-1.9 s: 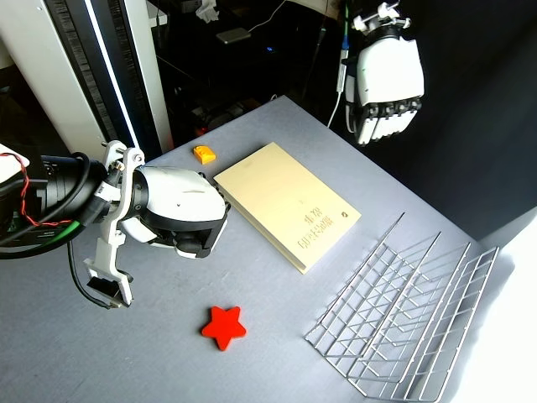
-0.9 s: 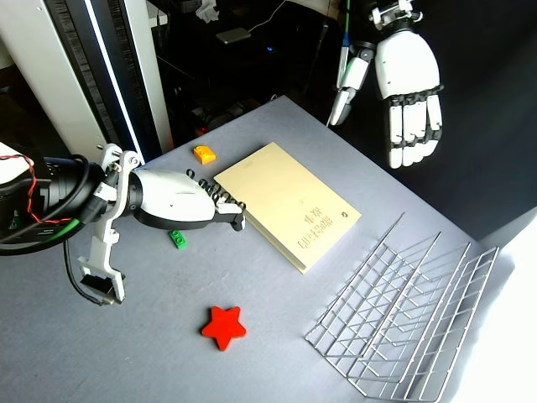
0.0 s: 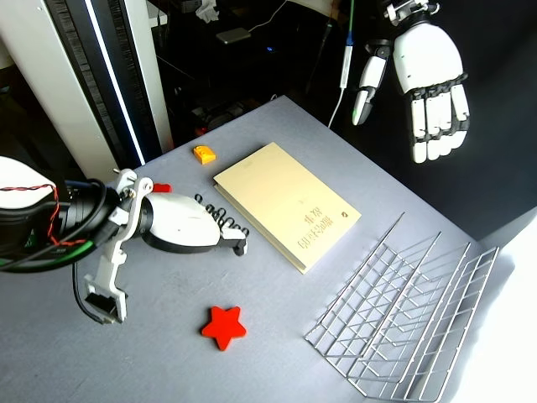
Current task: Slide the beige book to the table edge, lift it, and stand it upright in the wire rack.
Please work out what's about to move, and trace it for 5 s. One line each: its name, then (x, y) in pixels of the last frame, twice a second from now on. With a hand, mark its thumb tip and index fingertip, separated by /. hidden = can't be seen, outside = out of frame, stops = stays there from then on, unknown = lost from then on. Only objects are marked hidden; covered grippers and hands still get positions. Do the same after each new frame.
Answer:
beige book: (287, 207) (287, 207) (294, 202) (311, 186) (319, 179) (325, 175) (330, 171) (333, 169) (336, 167) (340, 163) (344, 160)
left robot hand: (183, 222)/(219, 220) (205, 217)/(237, 217) (227, 210)/(256, 211) (244, 185)/(271, 186) (255, 176)/(281, 177) (265, 172)/(289, 174) (275, 169)/(298, 171) (280, 169)/(304, 170) (284, 167)/(309, 168) (289, 163)/(313, 163) (294, 158)/(316, 158)
right robot hand: (357, 123)/(419, 162) (340, 107)/(384, 154) (344, 104)/(387, 153) (358, 105)/(408, 151) (373, 108)/(427, 152) (387, 111)/(445, 152) (401, 113)/(459, 153) (420, 114)/(461, 153) (410, 121)/(439, 155) (404, 124)/(433, 154) (400, 125)/(433, 151)

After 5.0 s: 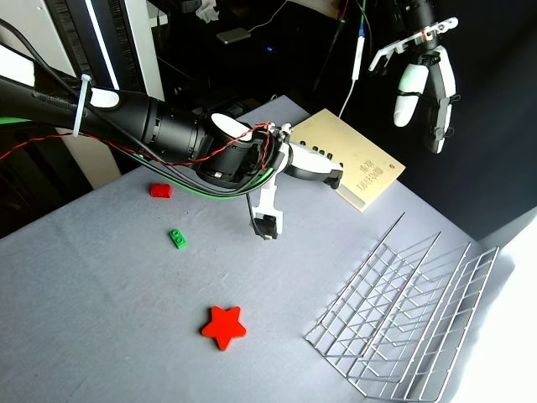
left robot hand: (294, 158)/(316, 158) (297, 160)/(319, 160) (299, 159)/(322, 159) (301, 157)/(324, 157) (303, 156)/(325, 156) (304, 155)/(327, 155) (305, 158)/(328, 158) (305, 163)/(328, 162) (311, 166)/(335, 164) (315, 165)/(338, 163) (308, 170)/(331, 168)
right robot hand: (400, 125)/(433, 151) (404, 126)/(437, 149) (407, 127)/(439, 148) (408, 128)/(439, 148) (405, 130)/(436, 147) (402, 132)/(432, 147) (400, 135)/(429, 149) (399, 138)/(427, 151) (394, 139)/(422, 151) (387, 140)/(411, 151) (380, 140)/(401, 151)

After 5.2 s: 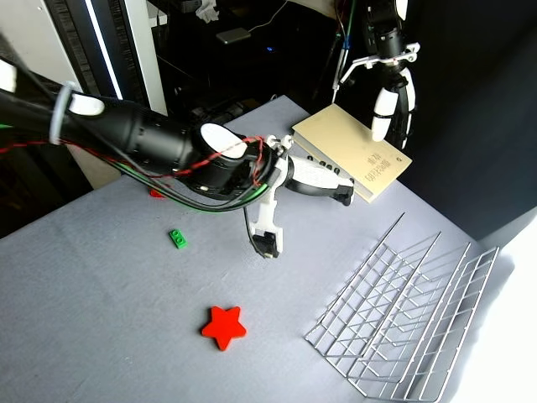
beige book: (352, 153) (348, 155) (342, 157) (348, 160) (354, 163) (362, 161) (364, 159) (366, 157) (379, 155) (401, 152) (433, 142)
left robot hand: (301, 175)/(326, 172) (288, 169)/(321, 167) (262, 166)/(304, 165) (241, 167)/(290, 166) (220, 169)/(277, 169) (215, 167)/(272, 166) (216, 166)/(273, 165) (216, 164)/(274, 164) (212, 162)/(271, 163) (203, 161)/(267, 162) (191, 157)/(259, 158)
right robot hand: (378, 139)/(397, 150) (359, 150)/(376, 154) (351, 153)/(369, 156) (358, 155)/(374, 159) (366, 158)/(381, 162) (376, 156)/(388, 160) (377, 154)/(389, 159) (378, 153)/(391, 157) (388, 148)/(402, 153) (406, 140)/(422, 146) (438, 123)/(452, 133)

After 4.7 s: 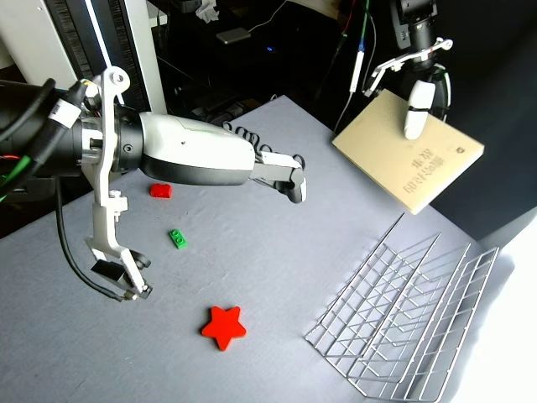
beige book: (408, 151) (444, 138) (472, 127) (467, 128) (468, 132) (470, 137) (475, 142) (478, 148) (468, 165) (463, 195) (468, 222)
left robot hand: (200, 161)/(265, 162) (187, 156)/(256, 157) (174, 152)/(247, 153) (165, 155)/(240, 155) (157, 155)/(233, 156) (149, 156)/(227, 156) (119, 163)/(208, 162) (88, 170)/(188, 166) (95, 165)/(188, 161) (94, 165)/(182, 159) (96, 164)/(182, 152)
right robot hand: (411, 138)/(428, 144) (449, 117)/(462, 128) (476, 100)/(491, 115) (460, 101)/(495, 112) (459, 103)/(496, 115) (458, 106)/(498, 117) (461, 109)/(503, 120) (465, 110)/(507, 123) (449, 127)/(494, 137) (435, 161)/(483, 164) (444, 183)/(487, 184)

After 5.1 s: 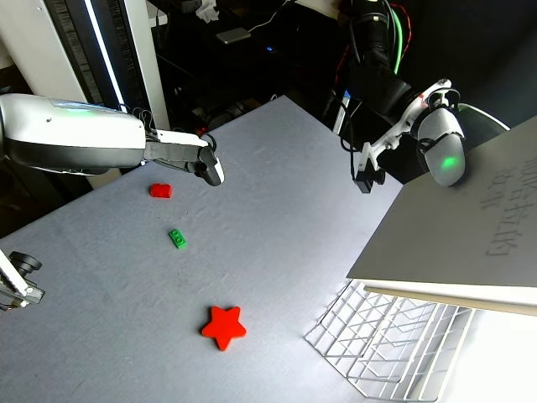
beige book: (472, 226) (469, 233) (450, 230) (463, 240) (478, 244) (467, 259) (475, 259) (478, 268) (474, 266) (467, 262) (469, 261)
right robot hand: (448, 185)/(491, 186) (443, 199)/(486, 200) (421, 201)/(467, 203) (437, 207)/(480, 211) (453, 209)/(493, 213) (441, 224)/(482, 229) (448, 225)/(488, 230) (450, 235)/(491, 240) (446, 233)/(487, 238) (440, 232)/(481, 235) (446, 227)/(487, 233)

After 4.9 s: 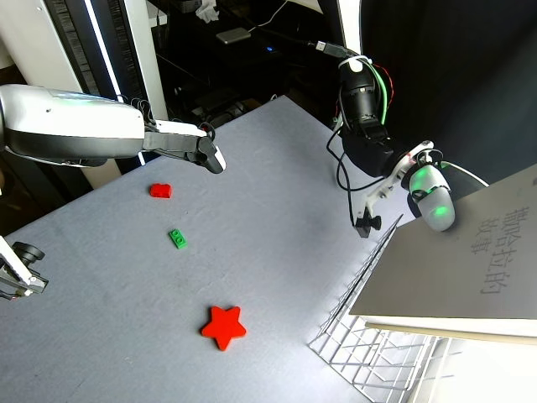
beige book: (471, 260) (460, 266) (450, 272) (449, 277) (458, 277) stops
metal wire rack: (406, 320) (410, 320) (413, 319) (422, 319) (429, 319) stops
left robot hand: (102, 162)/(184, 144) (104, 160)/(185, 142) (105, 158)/(186, 141) (108, 153)/(189, 137) (125, 140)/(204, 122) (142, 131)/(221, 106) (159, 101)/(235, 70) (177, 89)/(233, 62) (192, 105)/(209, 92) (197, 114)/(188, 103) (201, 117)/(189, 102)
right robot hand: (442, 229)/(483, 233) (460, 220)/(502, 233) (478, 211)/(520, 232) (503, 205)/(535, 232) (512, 203)/(535, 228) (528, 178)/(535, 214) (533, 136)/(535, 183) (508, 110)/(520, 147) (463, 106)/(486, 109) (441, 91)/(461, 77) (424, 68)/(436, 54)

